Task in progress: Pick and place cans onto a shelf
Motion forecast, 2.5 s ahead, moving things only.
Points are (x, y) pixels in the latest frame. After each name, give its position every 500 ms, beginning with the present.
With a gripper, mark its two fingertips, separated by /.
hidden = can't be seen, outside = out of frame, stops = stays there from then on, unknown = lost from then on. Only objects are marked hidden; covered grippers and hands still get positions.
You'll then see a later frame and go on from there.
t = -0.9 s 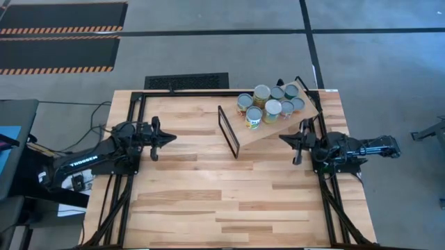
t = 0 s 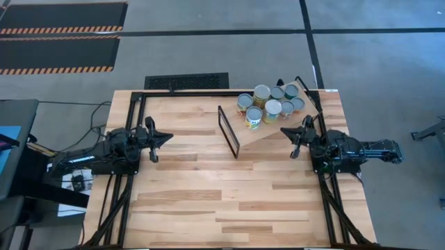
robot's left gripper: (174, 136)/(174, 136) (174, 136)/(174, 136) (179, 151)/(179, 151) (179, 153)/(179, 153) (175, 146)/(175, 146) (175, 145)/(175, 145)

